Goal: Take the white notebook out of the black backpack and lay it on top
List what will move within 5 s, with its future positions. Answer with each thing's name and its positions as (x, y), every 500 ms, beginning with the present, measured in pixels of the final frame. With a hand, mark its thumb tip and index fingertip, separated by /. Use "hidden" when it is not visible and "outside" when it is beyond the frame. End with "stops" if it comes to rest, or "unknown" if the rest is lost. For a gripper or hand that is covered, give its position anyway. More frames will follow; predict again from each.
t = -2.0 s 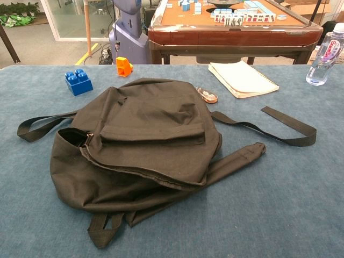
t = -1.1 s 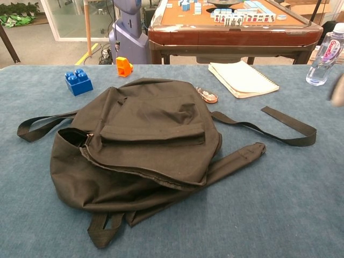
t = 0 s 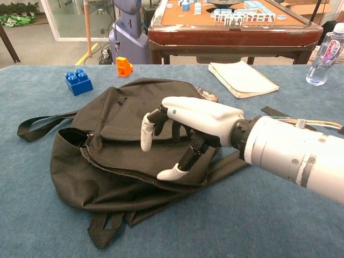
black backpack: (140, 148) (140, 148) (140, 148) (140, 148) (139, 147) (145, 137) (145, 134) (145, 137) stops
left robot hand: outside outside outside outside outside (52, 82)/(77, 49) (139, 116)/(161, 90) (136, 154)/(162, 124) (131, 161)/(158, 132) (120, 162)/(150, 134) (122, 165)/(153, 133)
right robot hand: (158, 177)/(146, 149) (152, 186)/(140, 159) (148, 190)/(137, 163) (153, 146)/(150, 137) (169, 109)/(166, 98) (197, 62)/(193, 55) (193, 51)/(190, 44) (196, 57)/(193, 50) (200, 59)/(197, 52) (202, 63)/(199, 56) (203, 65)/(200, 58)

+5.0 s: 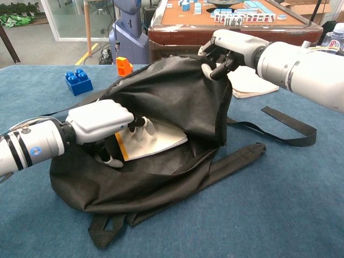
black backpack: (145, 139) (153, 134) (155, 129) (154, 130) (155, 131) (154, 132) (151, 134) (148, 141) stops
white notebook with yellow spine: (144, 126) (149, 123) (151, 120) (152, 115) (153, 111) (141, 100) (121, 81) (83, 48) (51, 42) (97, 83) (127, 106)
left robot hand: (122, 165)/(153, 133) (132, 156)/(155, 124) (135, 150)/(152, 122) (140, 133)/(145, 123) (144, 122)/(145, 115) (118, 94)/(119, 87) (80, 55)/(78, 45) (38, 10)/(33, 1) (35, 11)/(37, 8) (81, 55)/(80, 47) (82, 73)/(88, 64)
right robot hand: (203, 65)/(200, 58) (207, 56)/(205, 49) (203, 43)/(201, 38) (202, 48)/(201, 42) (206, 50)/(204, 44) (206, 57)/(205, 51) (205, 70)/(203, 62) (198, 96)/(190, 83) (199, 138)/(176, 102) (227, 102)/(201, 64) (273, 75)/(248, 38)

